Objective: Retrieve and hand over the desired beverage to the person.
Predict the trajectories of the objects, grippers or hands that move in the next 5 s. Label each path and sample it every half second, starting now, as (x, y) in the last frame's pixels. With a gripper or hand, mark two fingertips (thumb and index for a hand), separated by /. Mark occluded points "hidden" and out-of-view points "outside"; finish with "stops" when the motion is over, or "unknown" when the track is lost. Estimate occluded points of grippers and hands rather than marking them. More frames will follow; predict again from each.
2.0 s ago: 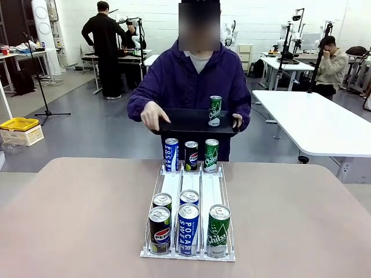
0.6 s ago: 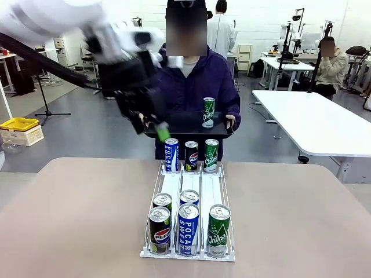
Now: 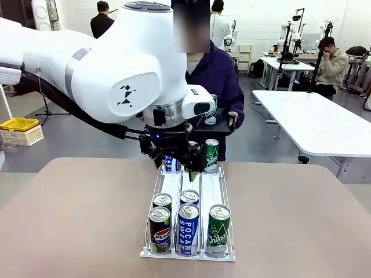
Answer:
black serving tray: (191, 122) (194, 120) (195, 120) (195, 119) stops
hand on the left: (149, 116)/(147, 125) (153, 114)/(151, 122) (154, 112)/(152, 121) (155, 110)/(153, 119) stops
hand on the right: (229, 114)/(230, 125) (232, 112)/(233, 123) (233, 111)/(234, 123) stops
robot's left gripper: (191, 178)/(160, 166) (192, 178)/(161, 167) (192, 178)/(161, 167) (201, 206)/(165, 200) (208, 209)/(172, 205) (208, 211)/(173, 208) (203, 211)/(169, 208) (204, 212)/(169, 209) (203, 215)/(169, 212) (192, 217)/(183, 216) (198, 217)/(177, 215)

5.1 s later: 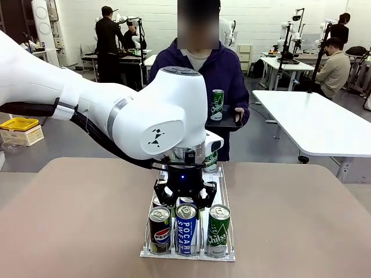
blue Pocari Sweat can: (186, 229) (188, 184) (179, 115) (185, 113) (186, 113) (186, 113) (177, 112) (163, 110) (161, 116) (163, 124) (164, 132)
blue Pocari Sweat can: (188, 215) (188, 227) stops
black serving tray: (197, 118) (197, 117) (195, 114) (191, 121) (190, 131) (190, 141) (190, 146) stops
green Chilsung Cider can: (217, 105) (216, 104) (216, 100) (217, 106) (218, 115) (219, 125) (221, 129) stops
hand on the left: (157, 108)/(154, 118) (156, 108)/(153, 117) (151, 106)/(151, 115) (144, 112)/(143, 122) (139, 120)/(138, 132) (135, 130)/(135, 142) (134, 134)/(134, 147) stops
hand on the right: (235, 109)/(236, 121) (234, 109)/(235, 120) (239, 106)/(237, 117) (241, 111)/(241, 125) (244, 120)/(244, 135) (246, 129)/(246, 146) (249, 134)/(248, 151) (251, 135)/(250, 153) stops
robot's left gripper: (197, 216)/(177, 215) (200, 168)/(177, 165) (193, 96)/(168, 95) (200, 94)/(176, 92) (199, 94)/(175, 93) (199, 95)/(175, 93) (198, 95)/(175, 94) (172, 95)/(153, 94) (173, 109)/(155, 110) (175, 115)/(155, 116) (180, 111)/(151, 112)

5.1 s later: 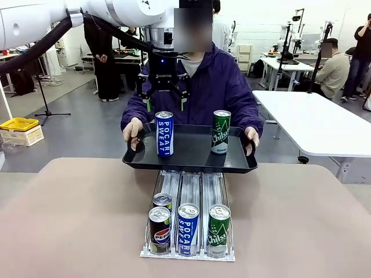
blue Pocari Sweat can: (165, 134) (168, 122) (177, 105) (217, 101) (252, 99) (287, 98) (304, 106) (321, 114) (335, 120) stops
black serving tray: (190, 148) (192, 137) (200, 118) (233, 112) (256, 109) (279, 105) (296, 112) (312, 118) (325, 125) stops
green Chilsung Cider can: (220, 132) (221, 121) (225, 103) (251, 96) (267, 93) (282, 90) (294, 97) (305, 104) (315, 110) stops
hand on the left: (134, 136)/(134, 149) (137, 123)/(138, 137) (148, 108)/(148, 121) (187, 107)/(192, 121) (232, 111)/(234, 120) (277, 115)/(277, 119) (299, 122)/(299, 127) (321, 130)/(322, 135) (339, 136)/(340, 142) stops
hand on the right: (249, 137)/(248, 154) (249, 126)/(247, 142) (243, 107)/(247, 121) (258, 98)/(266, 108) (267, 95)/(270, 101) (275, 91)/(273, 94) (286, 98)/(283, 101) (296, 106)/(293, 108) (305, 112)/(301, 115) stops
robot's left gripper: (180, 111)/(151, 112) (180, 100)/(149, 99) (123, 95)/(91, 93) (111, 103)/(80, 103) (111, 104)/(80, 103) (111, 104)/(80, 103) (39, 55)/(30, 71) outside outside outside outside

